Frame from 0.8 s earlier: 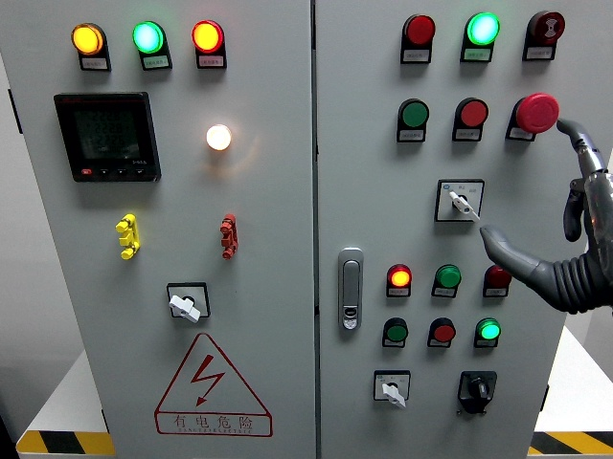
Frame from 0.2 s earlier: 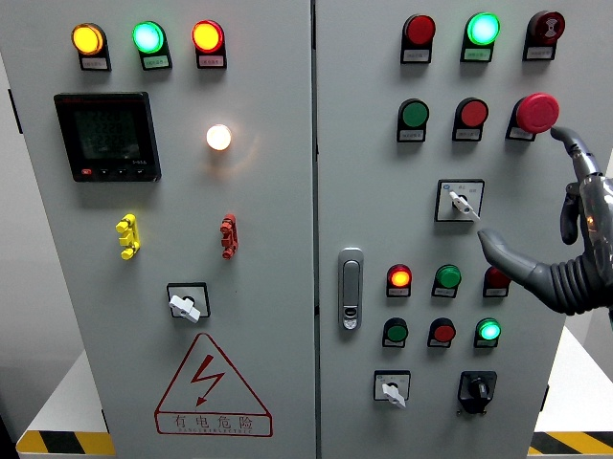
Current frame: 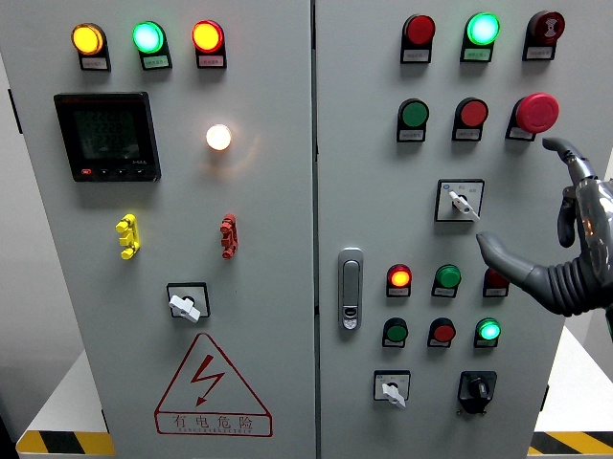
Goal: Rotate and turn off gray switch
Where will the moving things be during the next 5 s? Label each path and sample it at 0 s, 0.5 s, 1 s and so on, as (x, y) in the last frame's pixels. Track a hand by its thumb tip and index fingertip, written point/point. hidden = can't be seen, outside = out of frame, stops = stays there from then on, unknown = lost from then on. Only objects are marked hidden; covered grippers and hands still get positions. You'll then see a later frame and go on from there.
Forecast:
gray robot hand: (480, 236)/(545, 142) (470, 230)/(518, 186) (458, 230)/(506, 214) (446, 227)/(492, 212) (435, 225)/(481, 211) (430, 225)/(476, 212) (428, 222)/(474, 212) (436, 212)/(471, 212) (441, 207)/(468, 215) (443, 203)/(466, 215) (444, 204)/(466, 221)

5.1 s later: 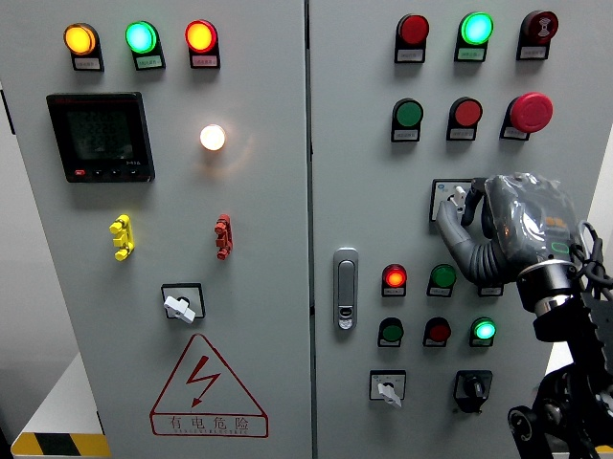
gray robot hand: (444, 204)/(466, 222) (449, 197)/(466, 221) (431, 208)/(466, 222) (415, 226)/(466, 222) (419, 225)/(470, 221) (429, 221)/(476, 203) (446, 220)/(496, 202) (467, 229)/(519, 198) (484, 245)/(542, 188) (487, 252)/(556, 172) (490, 259)/(570, 157)

